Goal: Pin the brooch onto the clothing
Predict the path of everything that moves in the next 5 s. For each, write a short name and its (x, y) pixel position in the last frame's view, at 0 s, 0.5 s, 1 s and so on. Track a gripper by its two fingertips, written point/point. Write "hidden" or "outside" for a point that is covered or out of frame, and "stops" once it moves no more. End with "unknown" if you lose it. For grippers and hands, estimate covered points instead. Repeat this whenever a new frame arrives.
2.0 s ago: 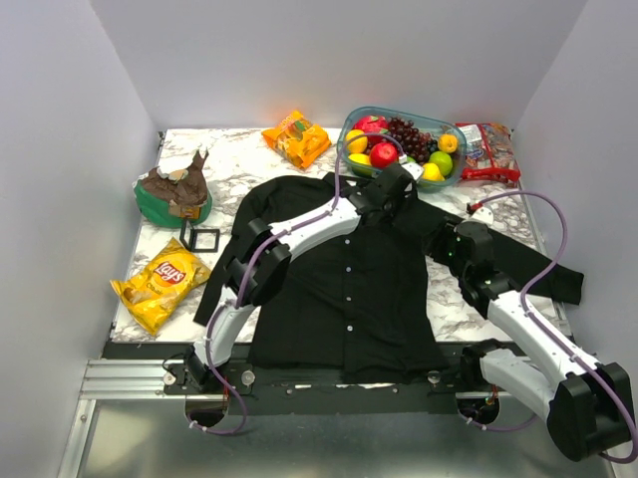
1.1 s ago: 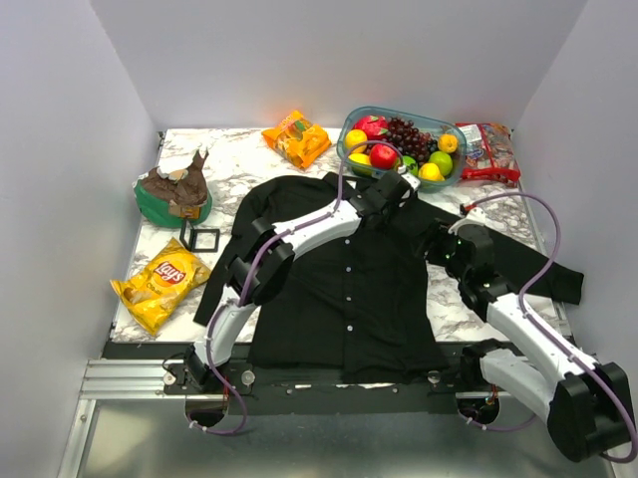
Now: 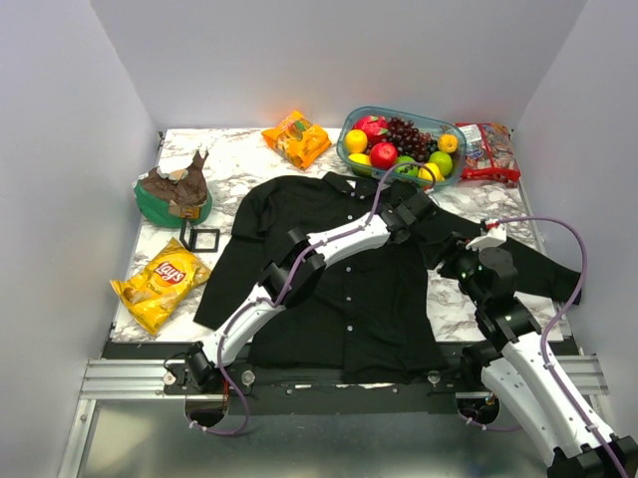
robot's left gripper: (381, 224)/(381, 224) (389, 223)/(389, 223) (400, 215)/(400, 215) (370, 224)/(370, 224) (309, 218)/(309, 218) (293, 214)/(293, 214) (292, 218)/(292, 218) (308, 222)/(308, 222) (314, 215)/(314, 215) (312, 207)/(312, 207) (319, 214)/(319, 214)
robot's right gripper: (423, 244)/(440, 248) (423, 248)/(439, 252) (422, 250)/(439, 254) (421, 252)/(438, 256) (412, 254)/(429, 257) (411, 254)/(427, 257) (411, 255)/(427, 257) (410, 257)/(427, 260) (410, 258)/(426, 260) (405, 261)/(420, 263) (376, 238)/(388, 236)

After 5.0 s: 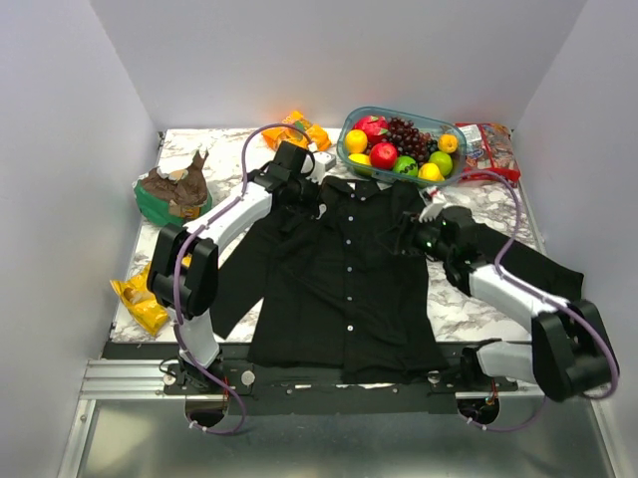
round brooch: (321, 210) (321, 217) (322, 220) stops
robot's left gripper: (319, 214)/(319, 214) (321, 223)/(321, 223) (321, 226)/(321, 226) stops
robot's right gripper: (376, 238)/(388, 236) (340, 230)/(348, 224) (330, 227)/(338, 221) (325, 229)/(332, 224) (323, 230)/(328, 225) (322, 230)/(325, 227) stops

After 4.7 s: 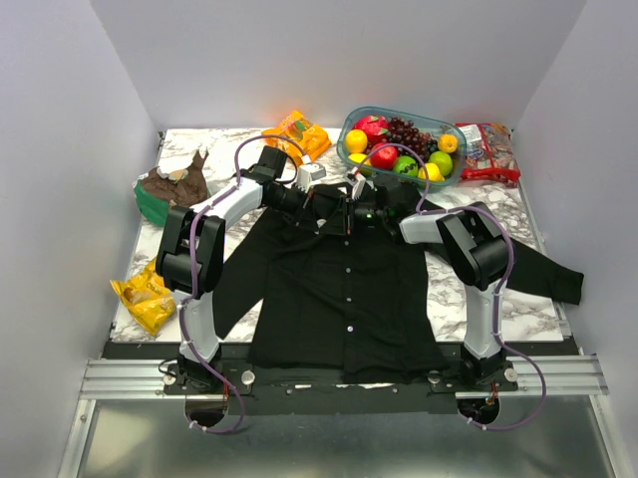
round brooch: (321, 224) (320, 224) (318, 225) (317, 225) (317, 225) (317, 225) (312, 221) (301, 221) (292, 221) stops
robot's left gripper: (320, 229)/(320, 229) (319, 229)/(319, 229) (318, 227)/(318, 227) (296, 215)/(315, 220) (264, 195)/(288, 201) (262, 206)/(285, 210) (280, 212)/(280, 212) (245, 204)/(245, 204) (227, 196)/(227, 196) (221, 193)/(239, 192) (258, 195)/(274, 195)
robot's right gripper: (320, 230)/(322, 229) (320, 229)/(322, 228) (320, 229)/(323, 228) (328, 218)/(338, 212) (363, 229)/(382, 225) (384, 242)/(405, 239) (391, 250)/(412, 248) (403, 244)/(430, 247) (421, 233)/(449, 240) (408, 219)/(435, 223) (405, 227)/(429, 230)

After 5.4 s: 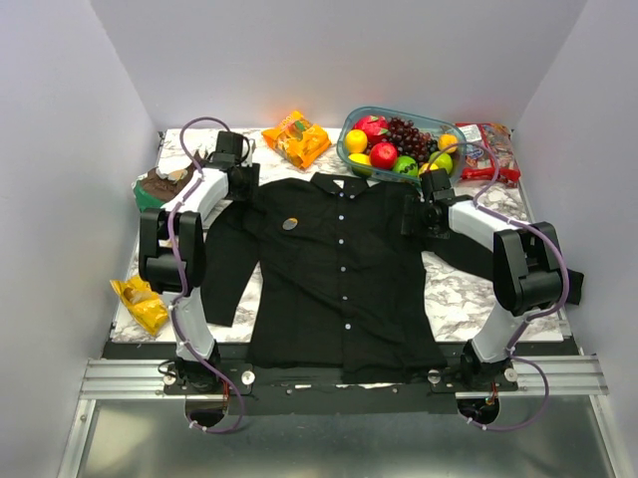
robot's left gripper: (237, 198)/(255, 199) (246, 179)/(268, 182) (254, 207)/(262, 207) (256, 208)/(265, 209) (262, 188)/(282, 189) (283, 200)/(299, 200) (289, 199)/(303, 199) (290, 198)/(302, 198) (290, 198)/(303, 198) (289, 197)/(302, 197) (277, 189)/(301, 190)
robot's right gripper: (405, 233)/(429, 236) (411, 237)/(425, 239) (423, 239)/(423, 239) (432, 231)/(432, 231) (382, 220)/(404, 217) (290, 322)/(308, 308) (274, 336)/(293, 325) (287, 336)/(299, 330) (292, 336)/(292, 336) (292, 352)/(292, 352) (279, 333)/(295, 323)

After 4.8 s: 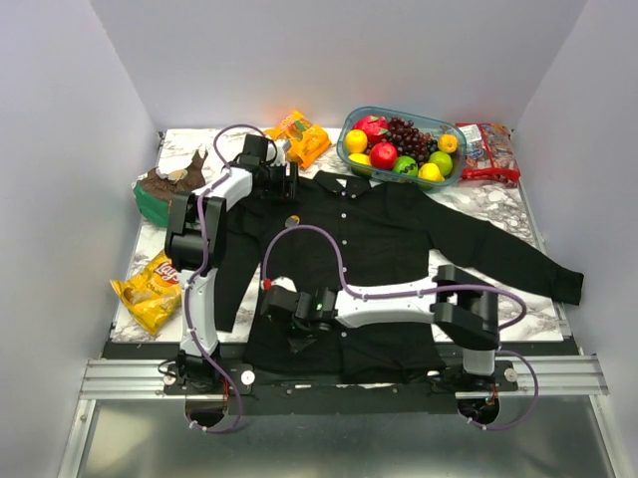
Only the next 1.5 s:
robot's left gripper: (285, 197)/(303, 197) (261, 156)/(289, 160) (233, 165)/(265, 170) (224, 169)/(257, 175)
robot's right gripper: (290, 348)/(291, 348) (321, 273)/(343, 268) (413, 210)/(438, 215) (435, 201)/(465, 205)

